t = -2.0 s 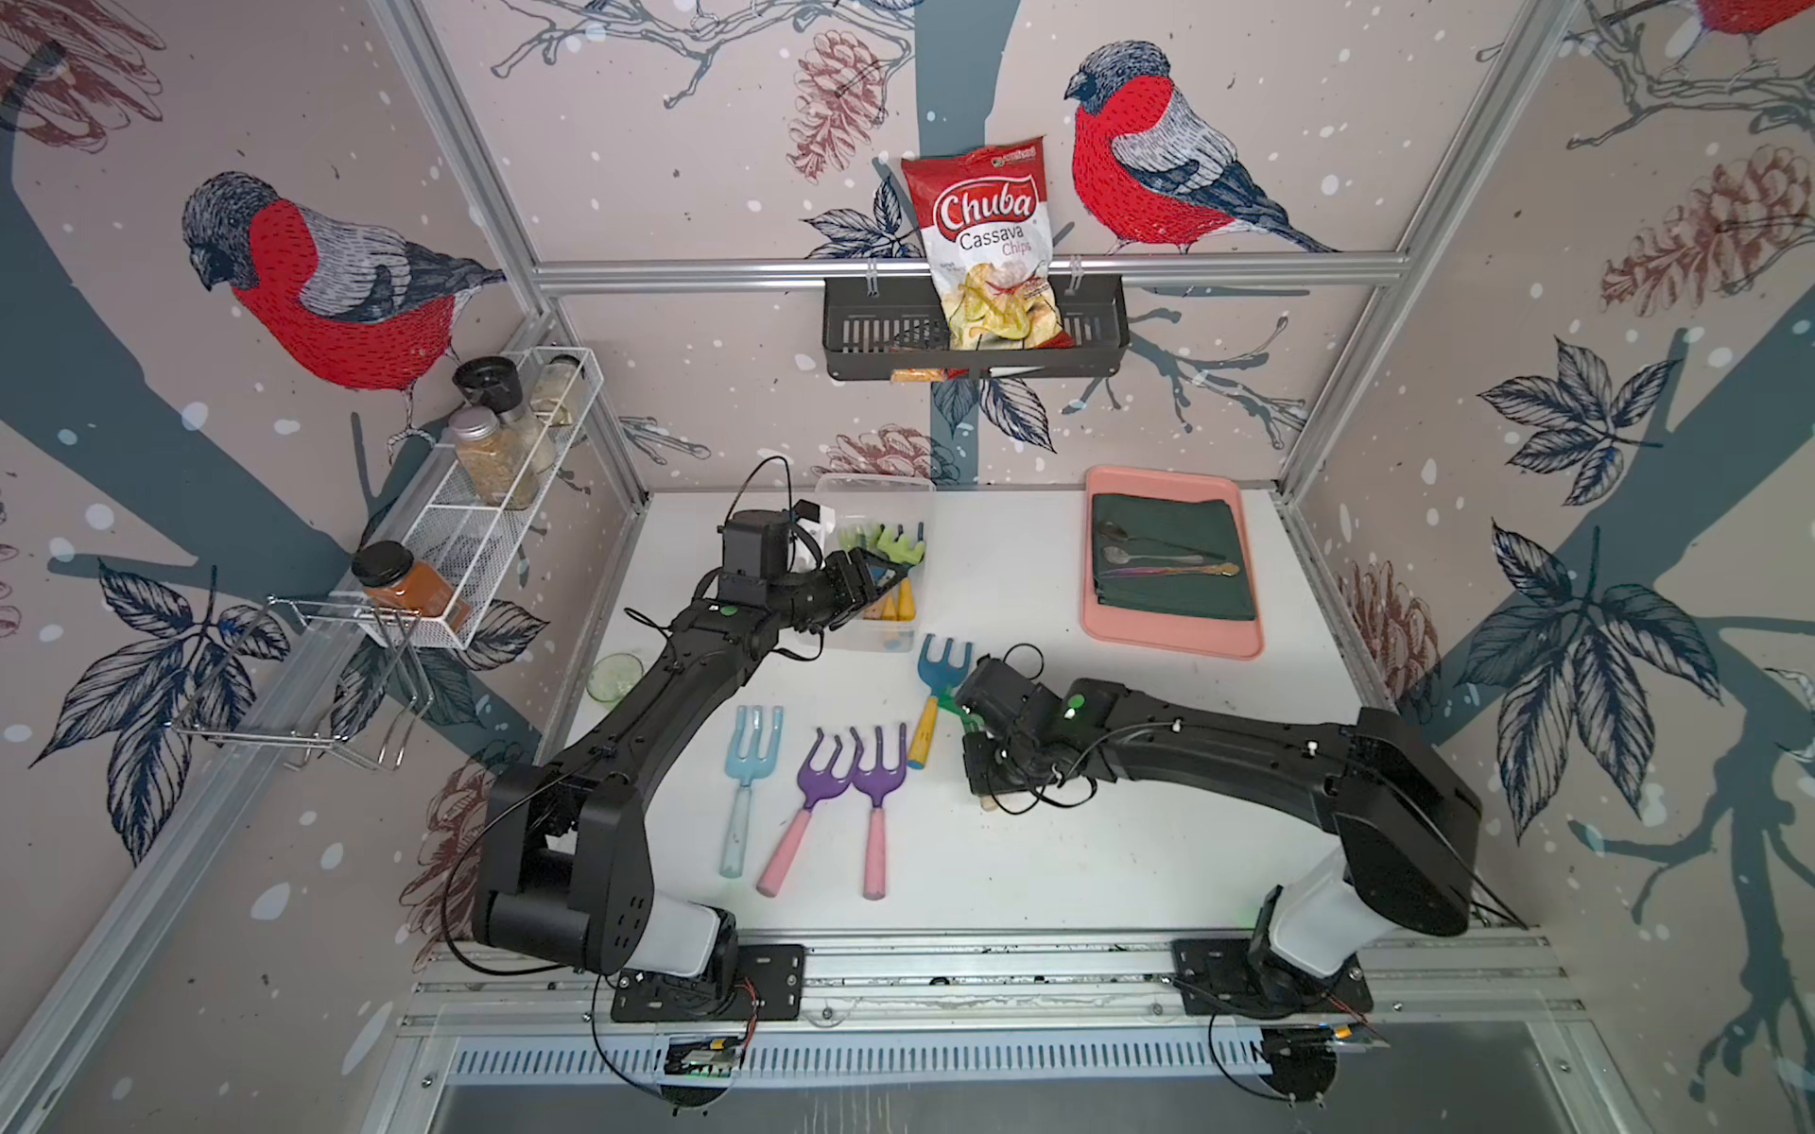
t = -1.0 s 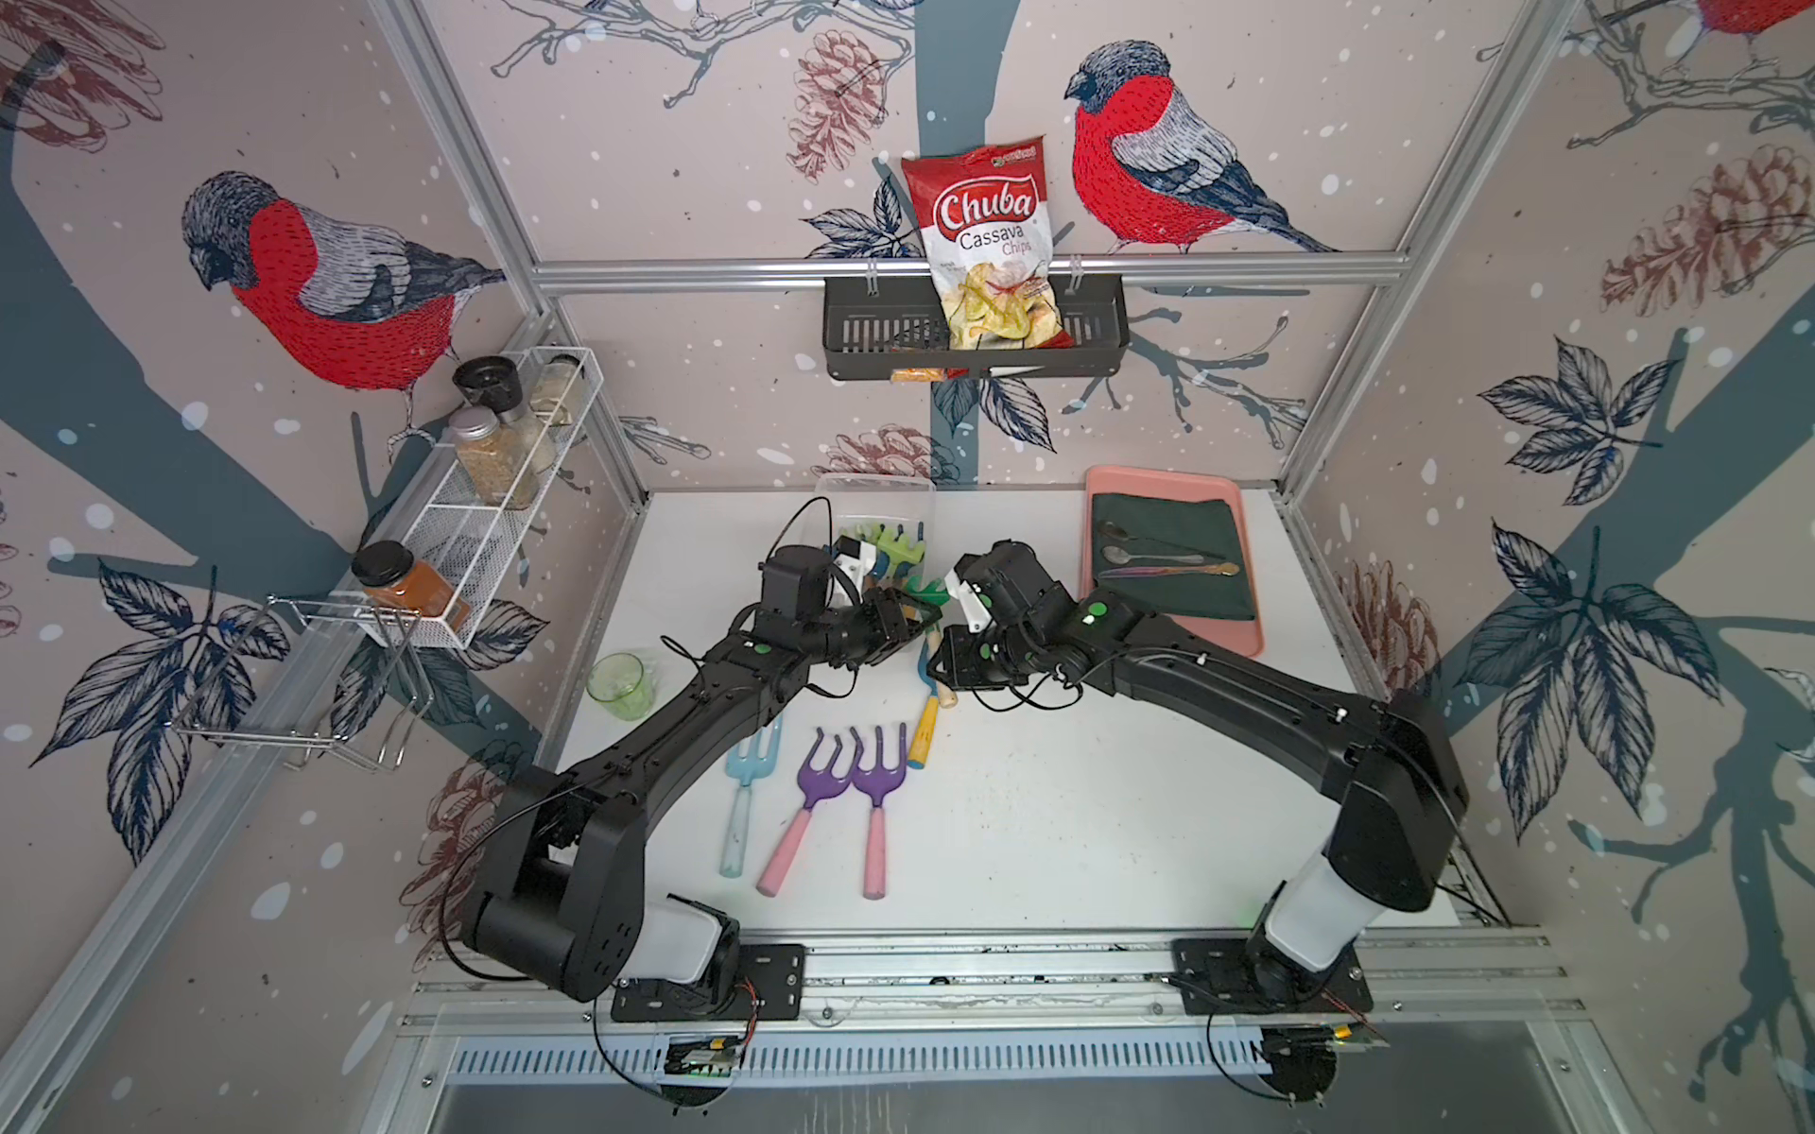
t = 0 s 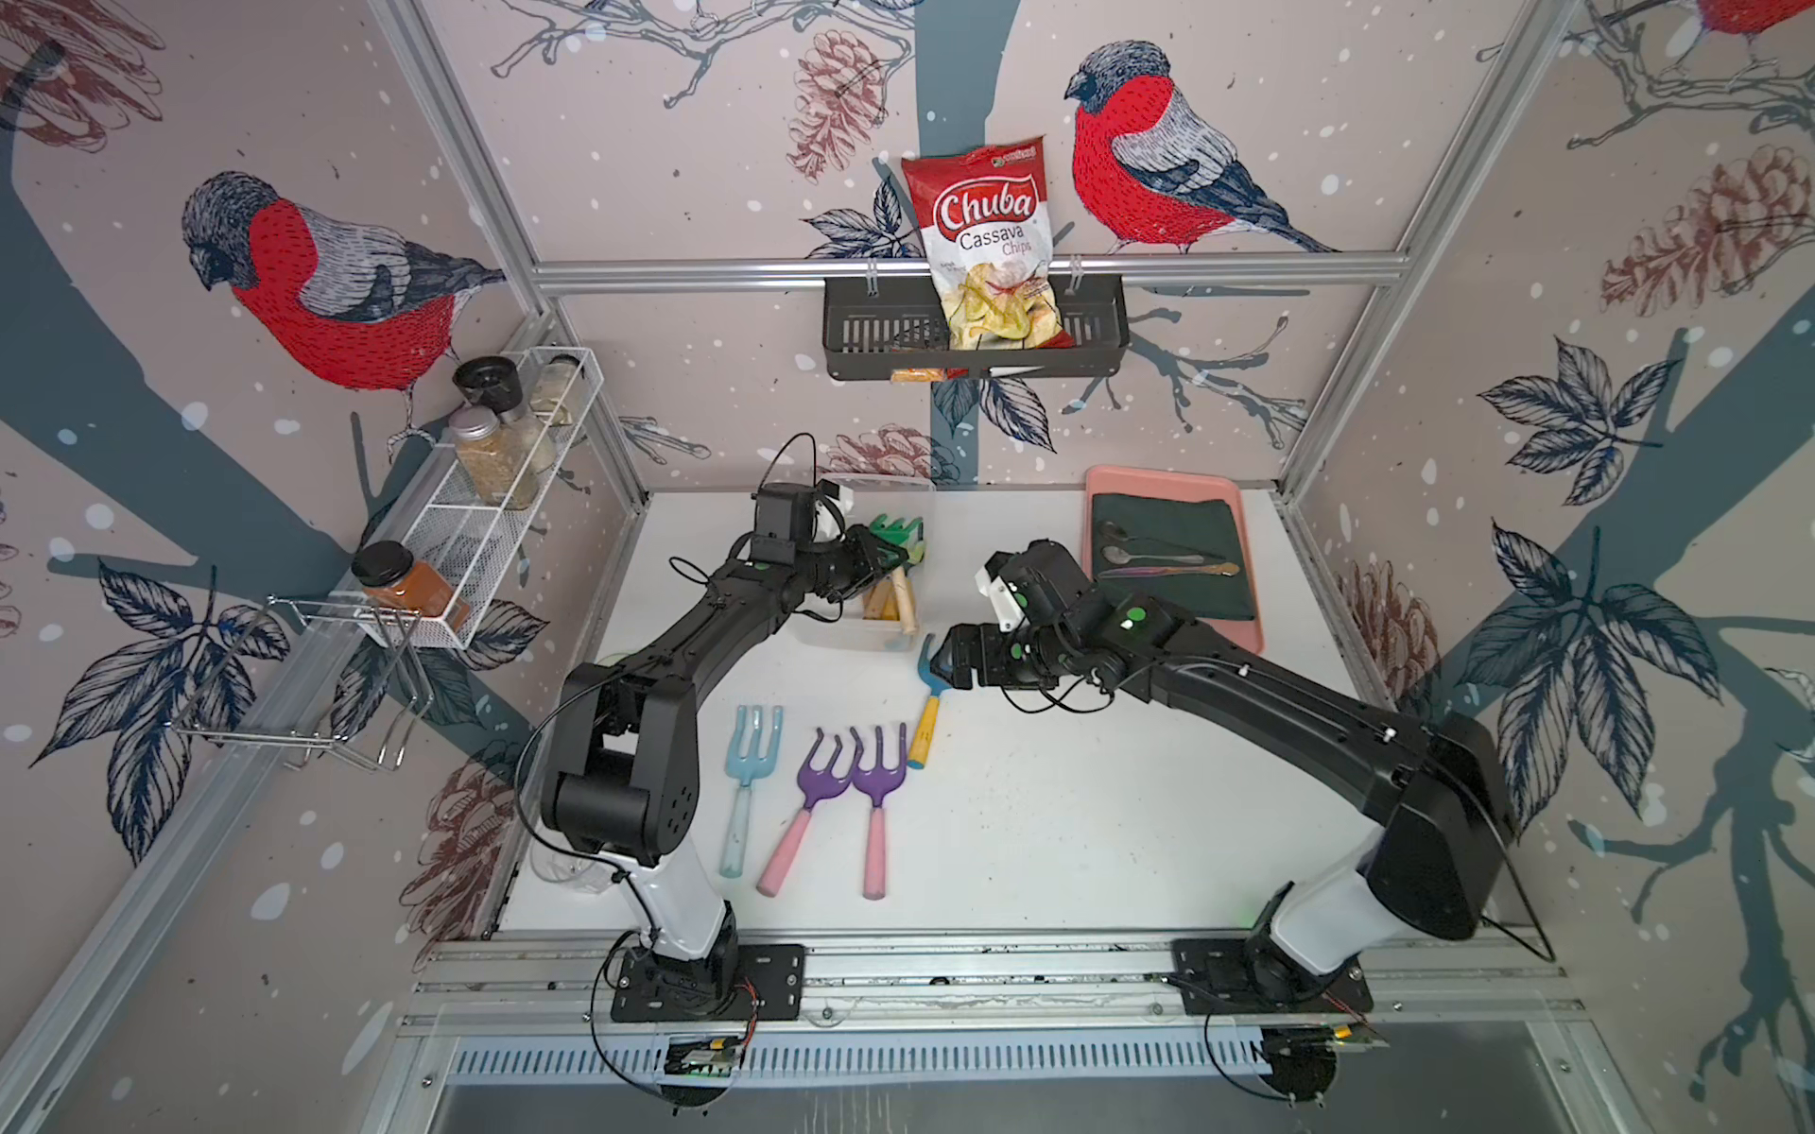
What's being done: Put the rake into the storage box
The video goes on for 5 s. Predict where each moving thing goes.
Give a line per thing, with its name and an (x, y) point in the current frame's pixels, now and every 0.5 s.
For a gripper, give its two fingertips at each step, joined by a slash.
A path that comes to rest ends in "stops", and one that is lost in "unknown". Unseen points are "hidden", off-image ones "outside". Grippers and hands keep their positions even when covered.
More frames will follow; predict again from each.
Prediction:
blue rake with yellow handle: (933, 697) (933, 697) (933, 697) (933, 697) (933, 697) (938, 700) (949, 706) (979, 679) (968, 611) (954, 607) (944, 581)
robot's left gripper: (899, 560)/(905, 555) (892, 528)/(898, 524) (900, 558)/(907, 554) (894, 557)/(917, 544) (874, 520)/(901, 505) (858, 530)/(885, 515) (857, 544)/(883, 528) (880, 572)/(905, 556) (924, 595)/(948, 579) (950, 587)/(957, 582) (945, 551)/(948, 550)
robot's right gripper: (932, 666)/(989, 668) (962, 680)/(1017, 686) (961, 687)/(1016, 693) (945, 705)/(1001, 708) (913, 727)/(959, 726) (913, 745)/(946, 742) (949, 756)/(967, 753) (980, 745)/(999, 744) (960, 670)/(978, 673) (946, 674)/(964, 676) (947, 662)/(1000, 672)

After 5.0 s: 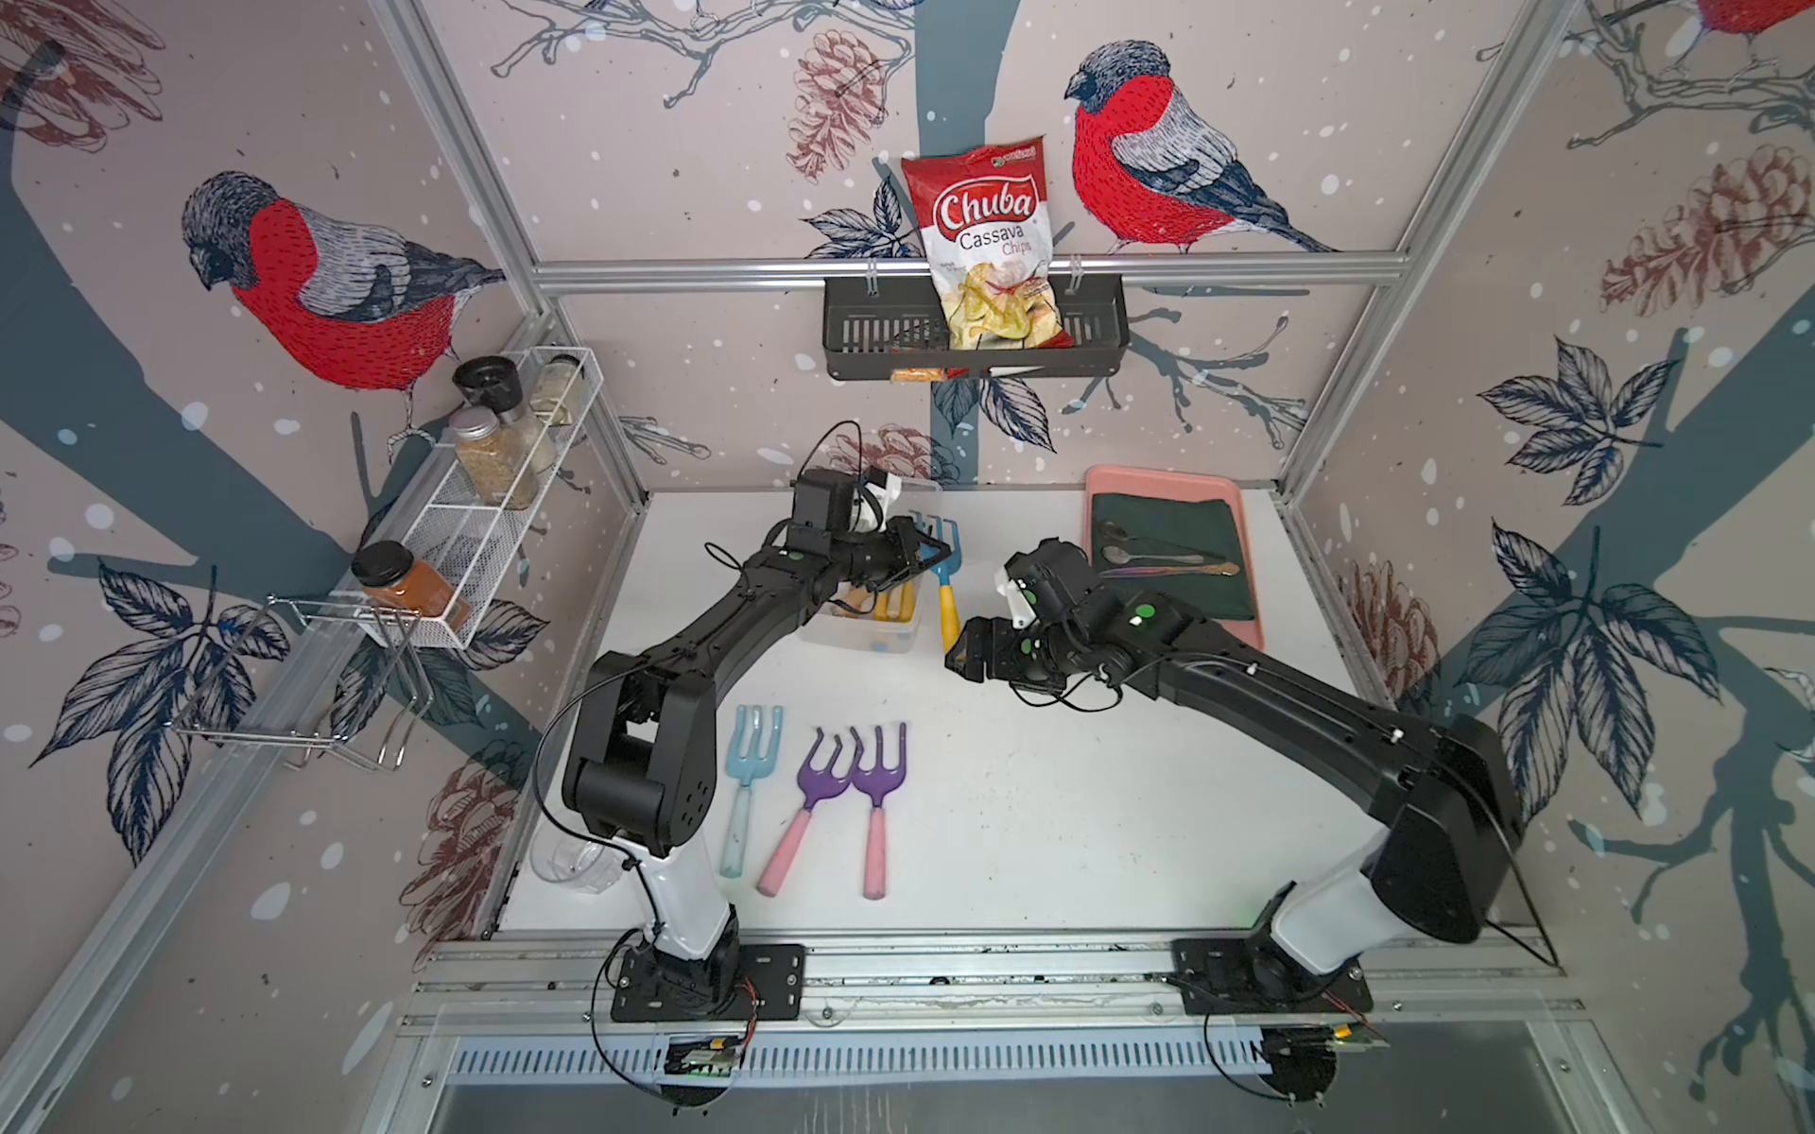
blue rake with yellow handle: (944, 581) (890, 547) (882, 564) stops
purple fork with pink handle: (876, 808) (876, 808) (876, 808) (876, 808) (876, 808) (876, 808) (879, 808) (891, 790) (901, 708) (892, 675) (888, 663)
robot's left gripper: (945, 551)/(948, 550) (893, 499)/(896, 498) (886, 536)/(888, 534) (884, 546)/(887, 545) (869, 532)/(892, 520) (844, 531)/(872, 518) (833, 595)/(862, 582) (832, 613)/(859, 599) (843, 639)/(865, 623) (875, 635)/(888, 627) (884, 616)/(886, 615)
robot's right gripper: (947, 662)/(1000, 672) (994, 673)/(1045, 689) (990, 677)/(1040, 693) (984, 679)/(1033, 695) (961, 701)/(1013, 711) (871, 809)/(932, 805) (858, 856)/(897, 850) (888, 845)/(906, 842) (897, 740)/(915, 741) (883, 709)/(901, 710) (869, 710)/(910, 711)

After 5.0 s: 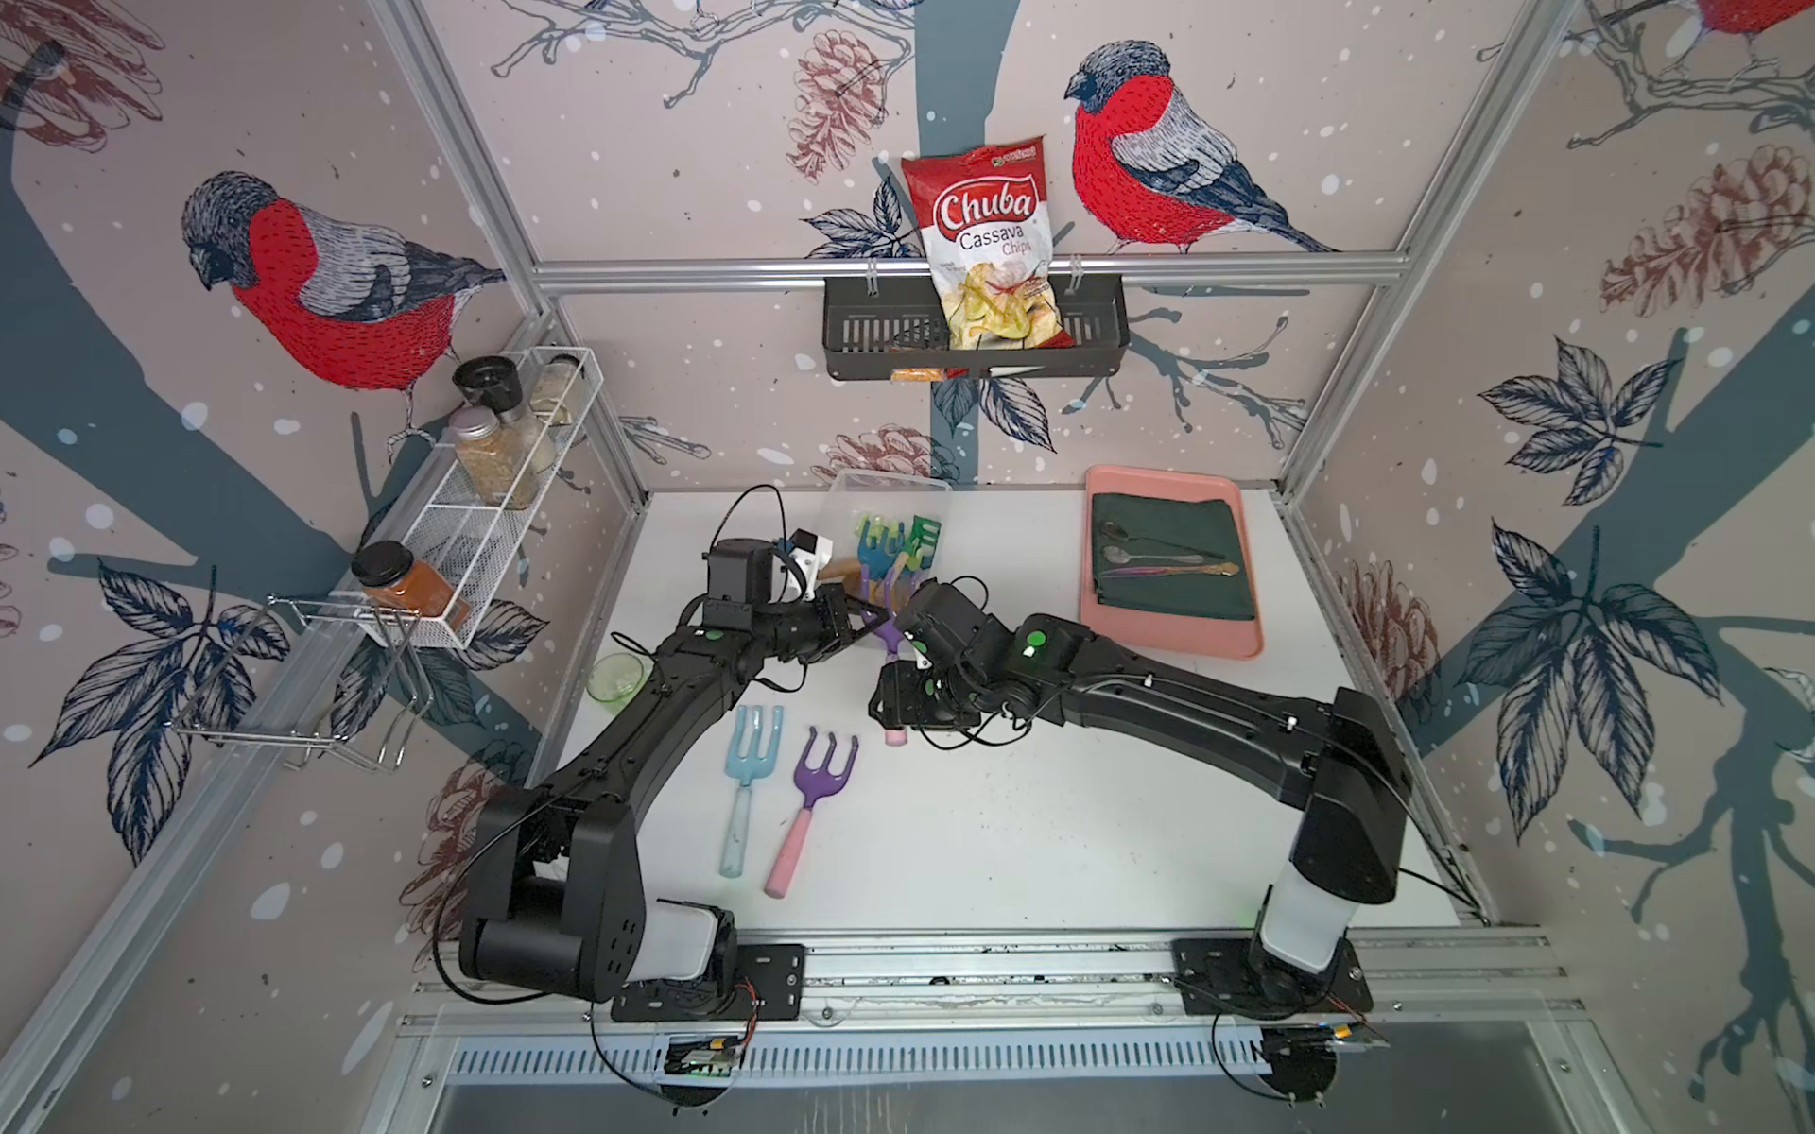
purple fork with pink handle: (888, 663) (883, 585) (889, 545) (890, 546) (888, 556) (888, 561) stops
robot's left gripper: (884, 616)/(886, 615) (876, 551)/(879, 550) (882, 506)/(884, 506) (886, 519)/(888, 518) (883, 534)/(886, 533) (876, 541)/(891, 534) (866, 542)/(893, 529) (842, 540)/(877, 524) (809, 543)/(846, 525) (766, 587)/(803, 564) (765, 599)/(801, 575)
robot's right gripper: (869, 710)/(910, 711) (943, 707)/(999, 718) (1008, 676)/(1059, 698) (992, 680)/(1043, 698) (985, 683)/(1035, 700) (978, 688)/(1027, 704) (940, 714)/(992, 724) (872, 760)/(929, 764) (803, 816)/(864, 818) (772, 840)/(827, 834) (808, 848)/(829, 843)

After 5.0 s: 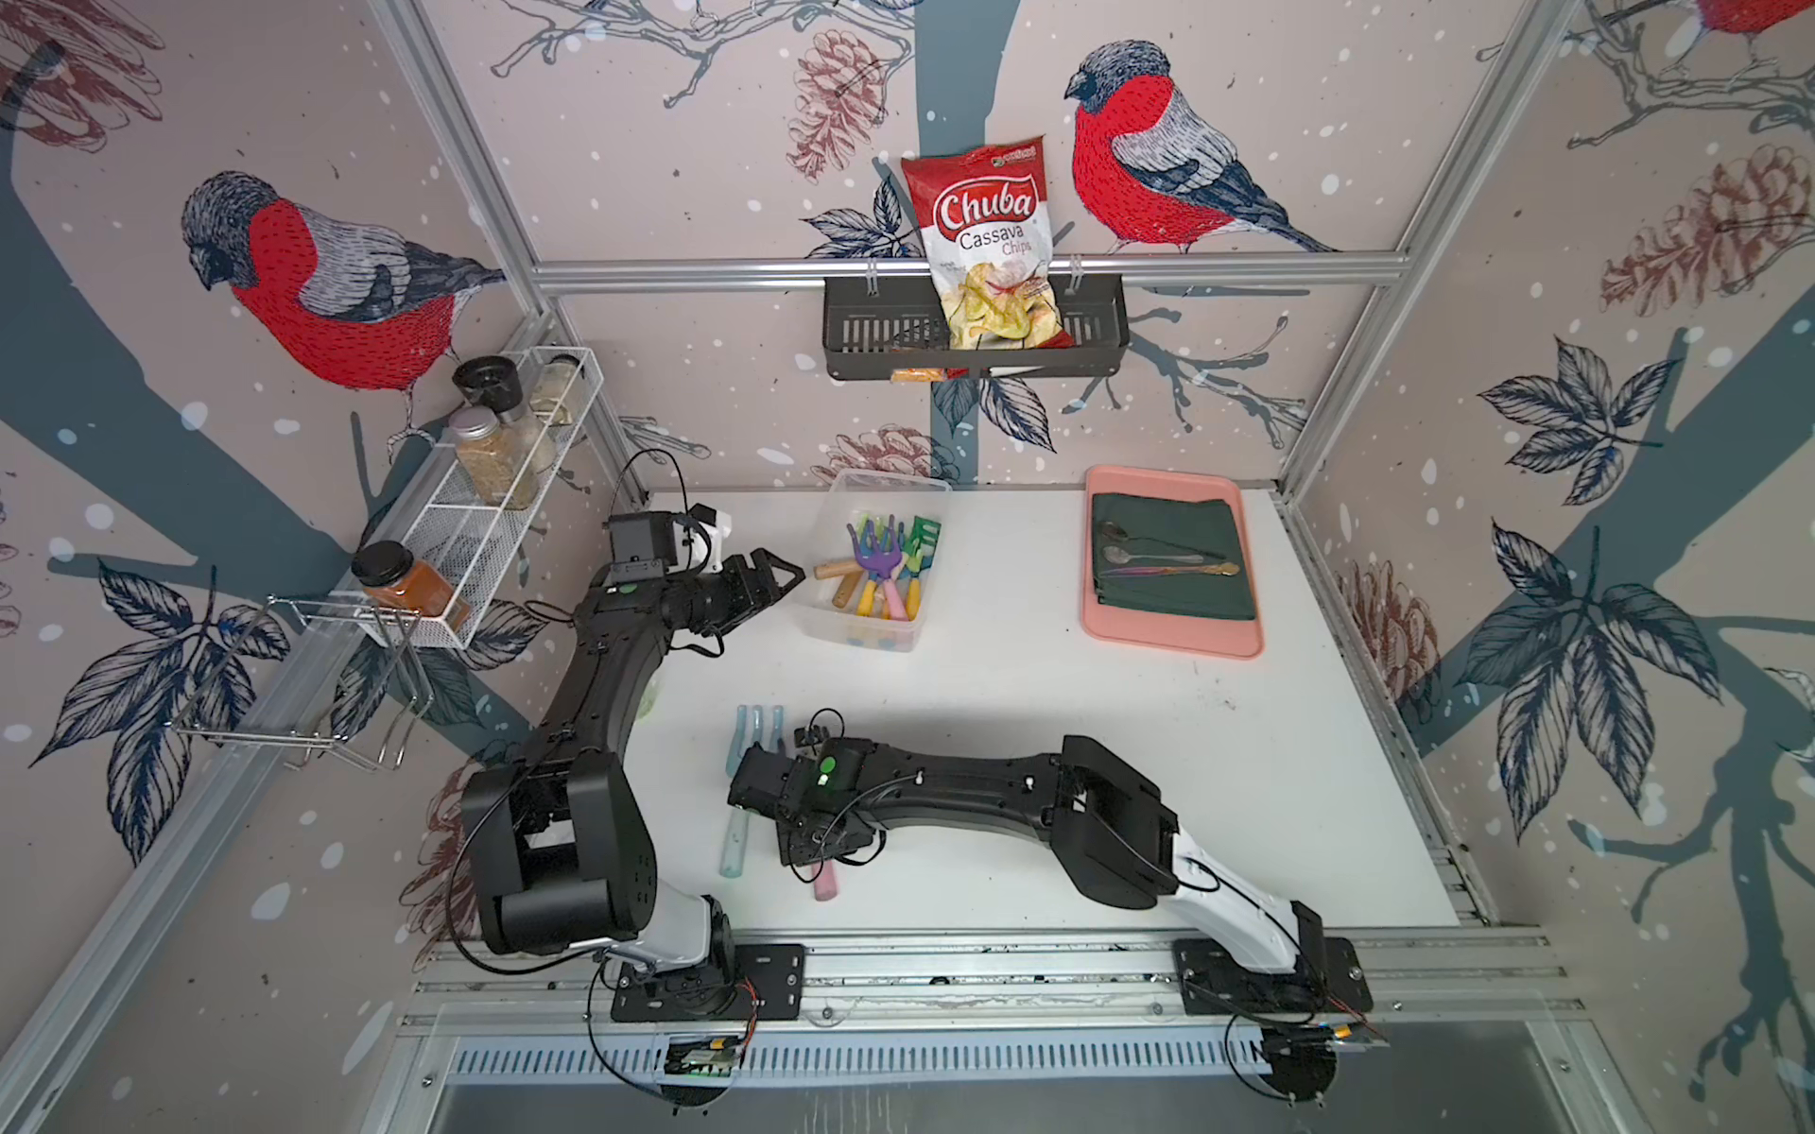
purple rake with pink handle: (817, 811) (888, 749) (911, 700) (912, 690) (925, 686) (922, 678) (913, 669) (901, 596) (896, 553) stops
robot's left gripper: (765, 599)/(801, 575) (810, 622)/(840, 599) (871, 638)/(891, 624) (893, 641)/(905, 633) (890, 621)/(903, 614) (898, 637)/(910, 630) (911, 628)/(913, 626) (899, 545)/(901, 544) (899, 513)/(901, 512) (899, 537)/(904, 533) (886, 536)/(912, 519)
robot's right gripper: (808, 848)/(829, 843) (891, 784)/(907, 783) (903, 724)/(919, 725) (901, 711)/(916, 713) (919, 711)/(934, 713) (911, 702)/(926, 704) (893, 694)/(927, 699) (971, 693)/(1021, 710) (1025, 677)/(1071, 703) (1010, 680)/(1056, 703) (989, 695)/(1037, 716)

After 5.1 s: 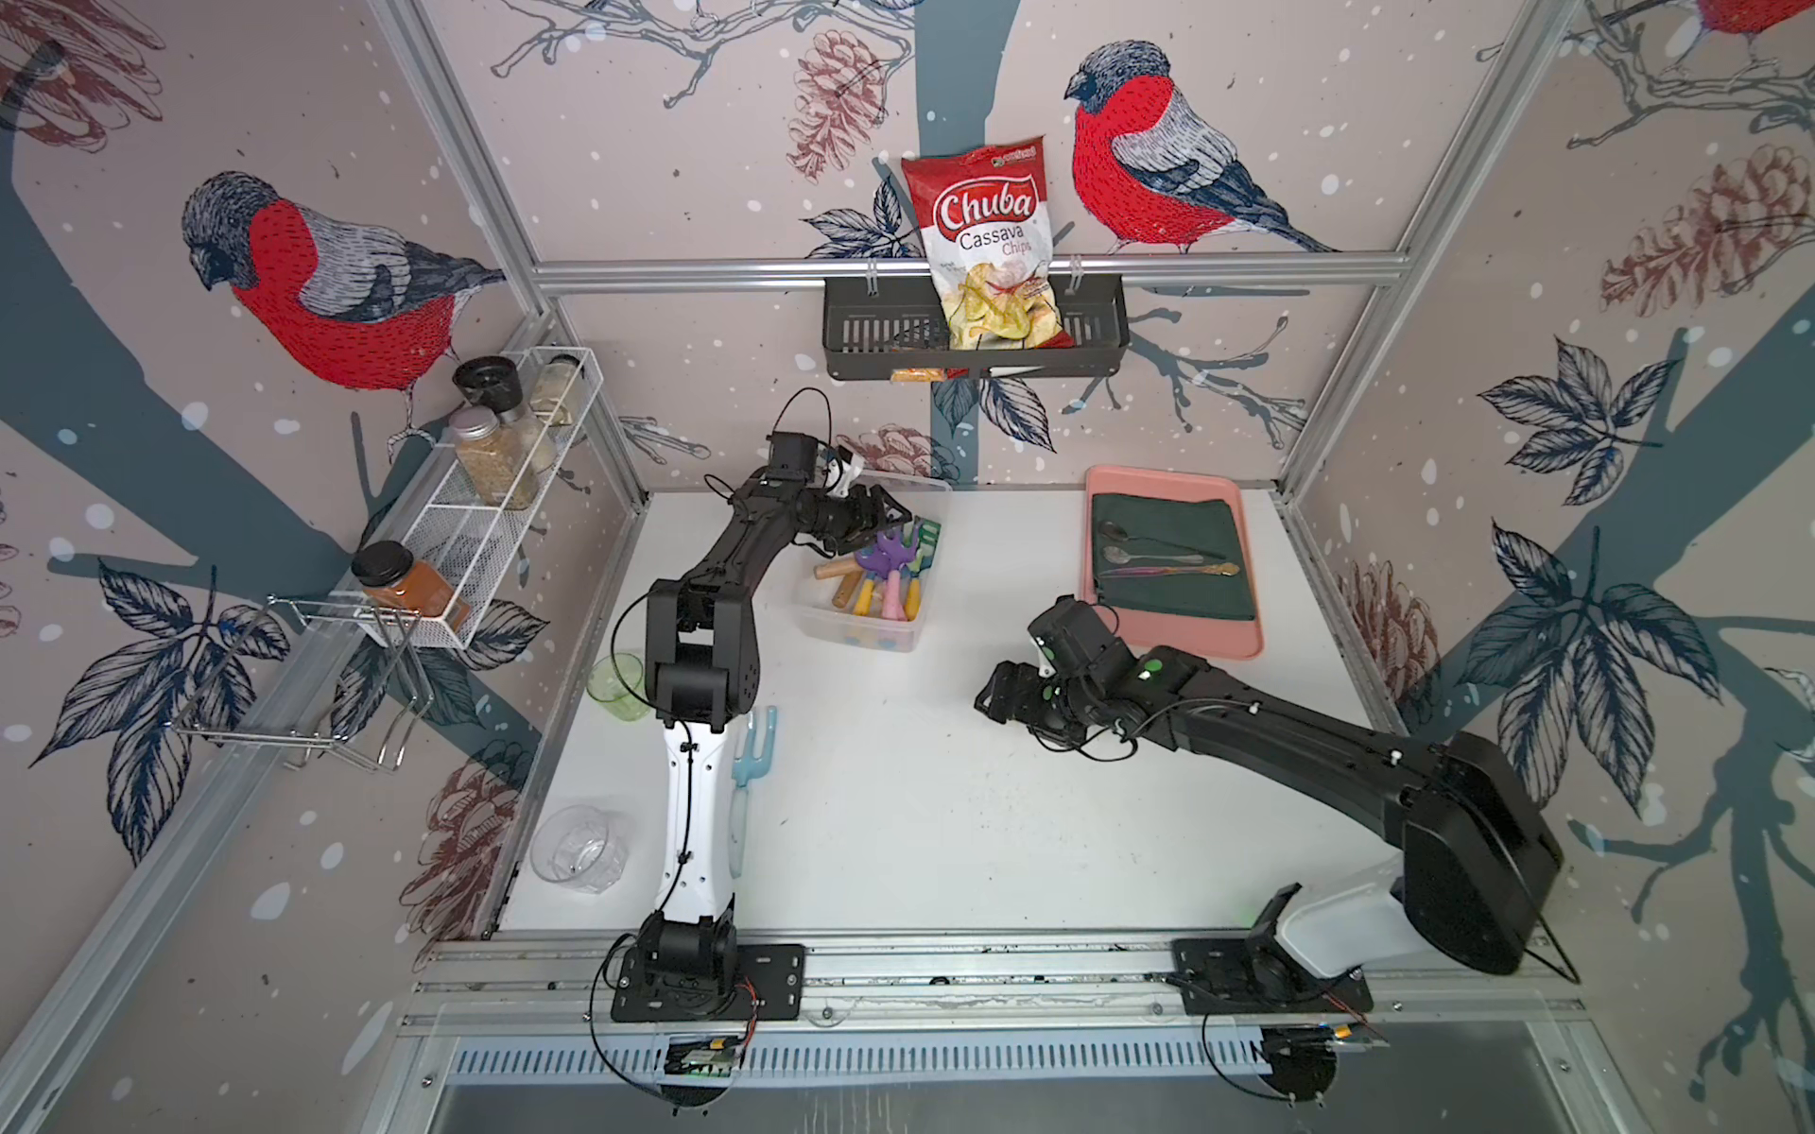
light blue garden fork: (743, 788) (743, 788) (743, 788) (740, 790) (755, 786) (799, 775) (842, 751) (871, 690) (878, 660) (884, 637) (890, 584)
robot's left gripper: (883, 534)/(910, 517) (809, 544)/(842, 519) (721, 579)/(752, 547) (725, 596)/(755, 562) (727, 602)/(756, 569) (730, 611)/(758, 577) (746, 616)/(772, 585) (824, 638)/(847, 614) (862, 633)/(878, 617) (878, 612)/(878, 611) (885, 555)/(886, 555)
robot's right gripper: (976, 704)/(1025, 722) (840, 762)/(895, 768) (731, 803)/(786, 799) (714, 822)/(766, 814) (740, 814)/(781, 804) (787, 804)/(808, 797) (854, 789)/(870, 786) (867, 704)/(883, 705) (865, 679)/(881, 680) (870, 672)/(900, 675) (939, 660)/(990, 673)

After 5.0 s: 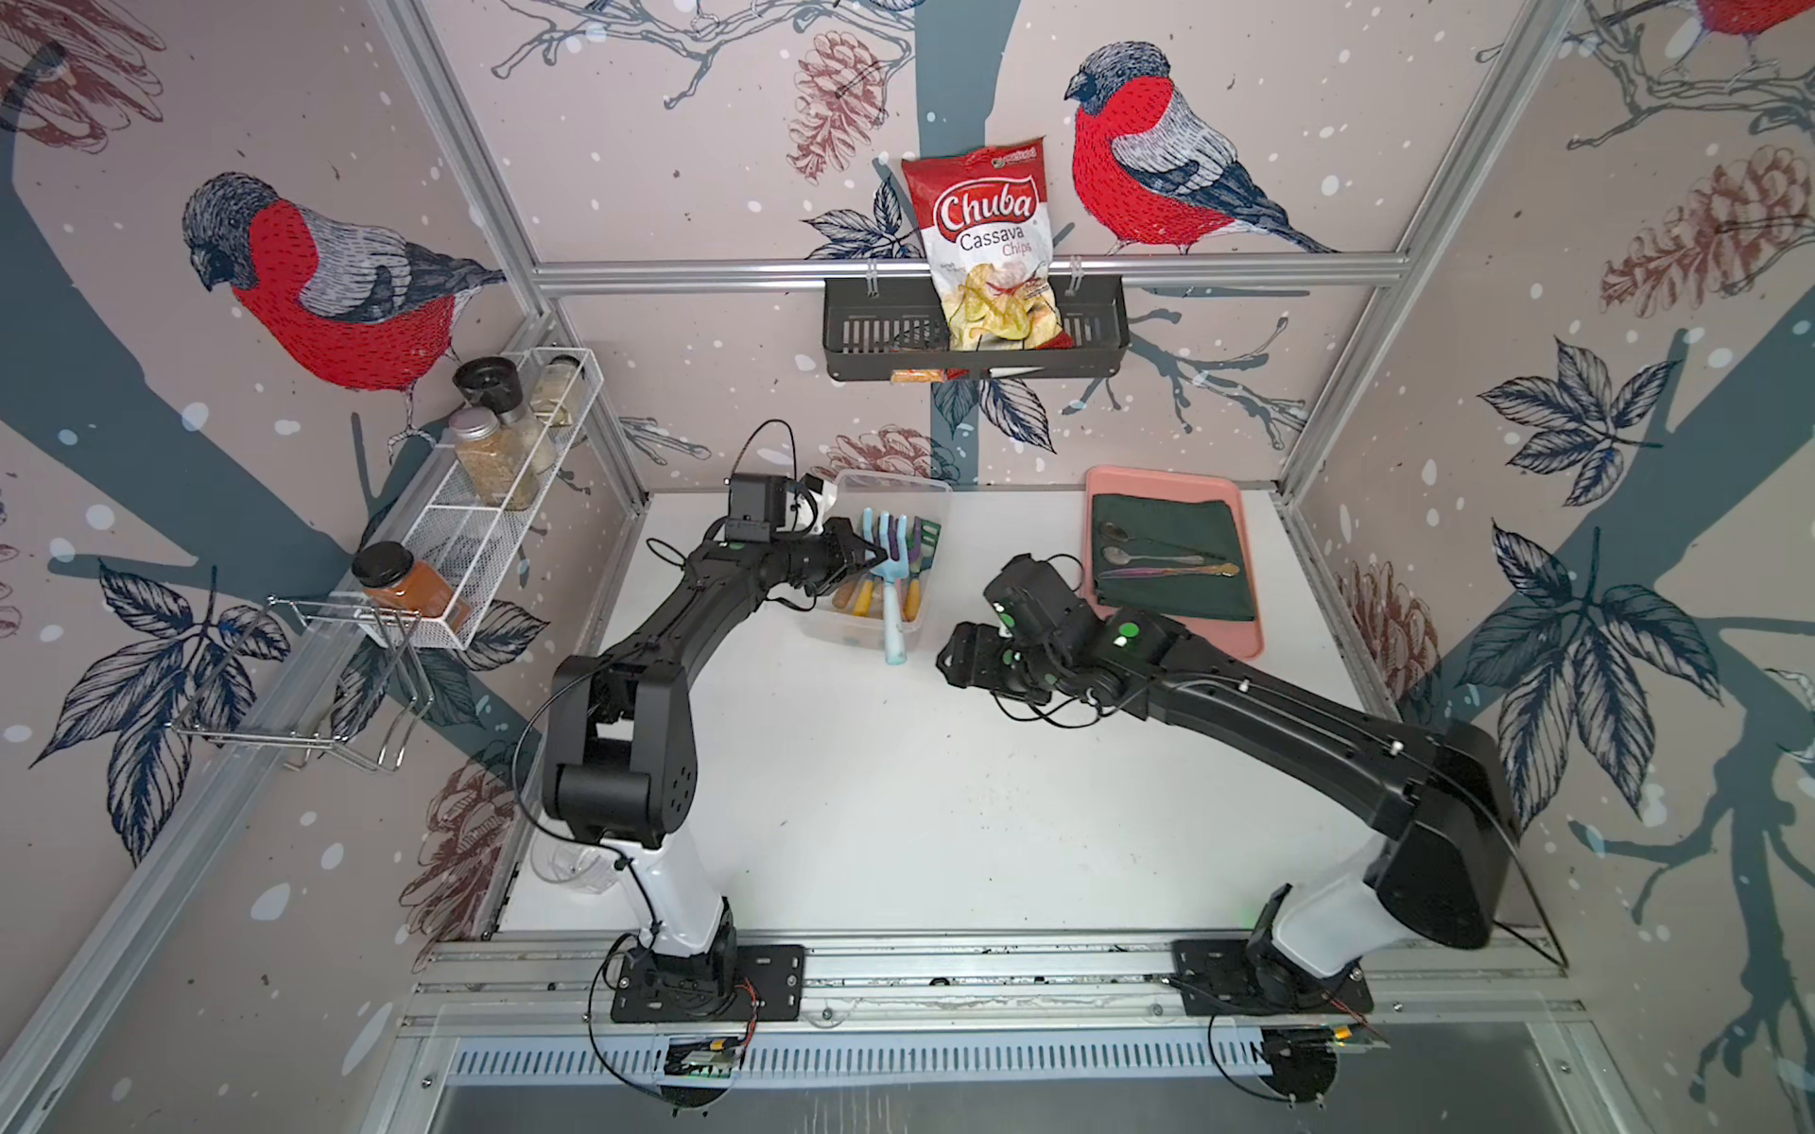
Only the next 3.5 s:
robot's left gripper: (885, 556)/(886, 555) (894, 519)/(895, 518) (890, 535)/(903, 525) (860, 516)/(896, 489) (742, 582)/(803, 568) (679, 672)/(744, 650) (684, 654)/(752, 639) (692, 647)/(760, 635)
robot's right gripper: (939, 660)/(990, 673) (1049, 642)/(1096, 669) (1041, 640)/(1087, 666) (1050, 639)/(1108, 673) (1133, 627)/(1194, 663) (1226, 644)/(1298, 685) (1255, 652)/(1326, 691) (1232, 622)/(1303, 650)

